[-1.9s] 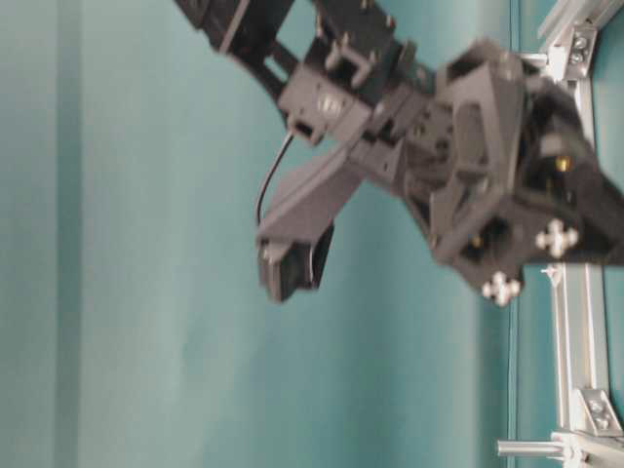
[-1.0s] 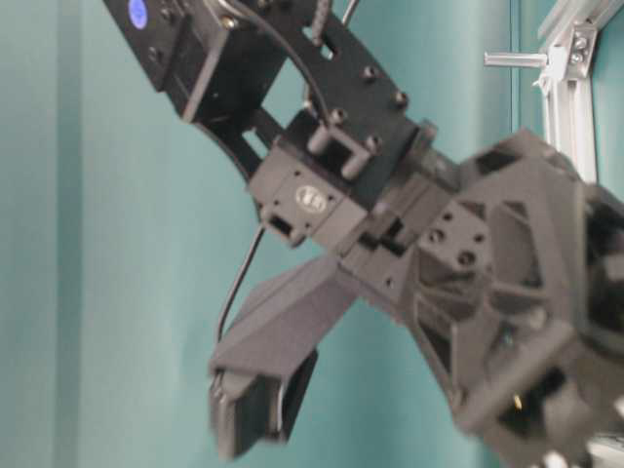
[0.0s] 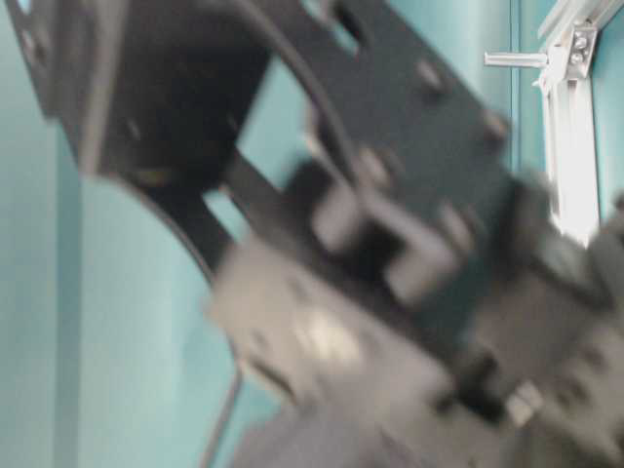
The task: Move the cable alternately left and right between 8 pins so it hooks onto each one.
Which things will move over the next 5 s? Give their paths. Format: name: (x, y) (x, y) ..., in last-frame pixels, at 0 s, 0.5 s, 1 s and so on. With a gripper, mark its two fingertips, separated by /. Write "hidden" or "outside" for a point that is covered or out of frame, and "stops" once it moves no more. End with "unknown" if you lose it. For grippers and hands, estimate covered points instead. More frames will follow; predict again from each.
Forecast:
robot's right gripper: outside outside outside outside outside outside (576, 403)/(570, 377) outside/(561, 449) outside outside outside

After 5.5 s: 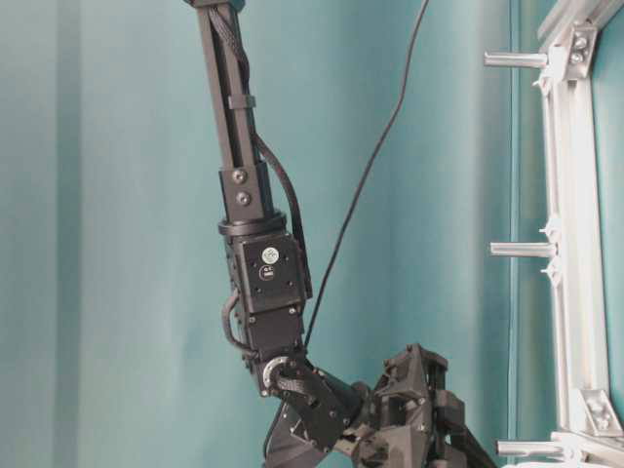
white flat cable: (534, 465) (527, 441) (531, 434) (534, 431) (536, 428) (540, 389) (545, 349) (541, 320) (522, 297) (514, 278) (511, 270)
robot's right gripper: outside (494, 455)/(492, 434) (516, 421)/(516, 400) (517, 409)/(518, 388) (562, 404)/(561, 388) (569, 308)/(567, 294) (582, 225)/(579, 214) (541, 185)/(538, 175) (501, 130)/(498, 121) (468, 95)/(464, 86) (456, 81)/(451, 73)

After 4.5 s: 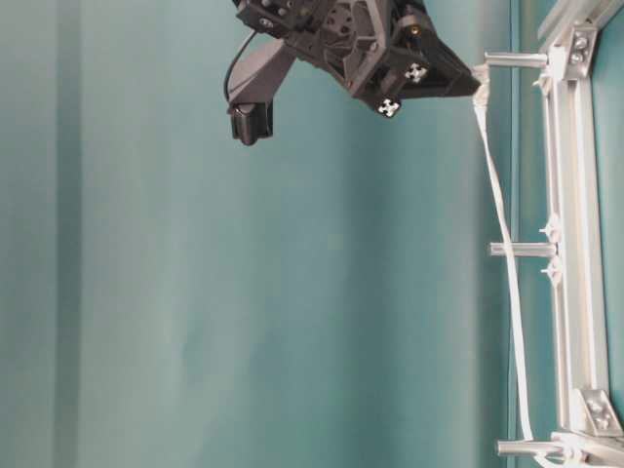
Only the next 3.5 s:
white flat cable: (514, 278) (511, 270) (514, 264) (518, 257) (523, 252) (533, 249) (540, 248) (544, 248)
robot's right gripper: (468, 95)/(464, 86) (456, 81)/(451, 73) (447, 72)/(441, 64) (468, 49)/(462, 41) (482, 43)/(477, 35) (503, 38)/(500, 27) (528, 32)/(528, 19) (536, 34)/(537, 20)

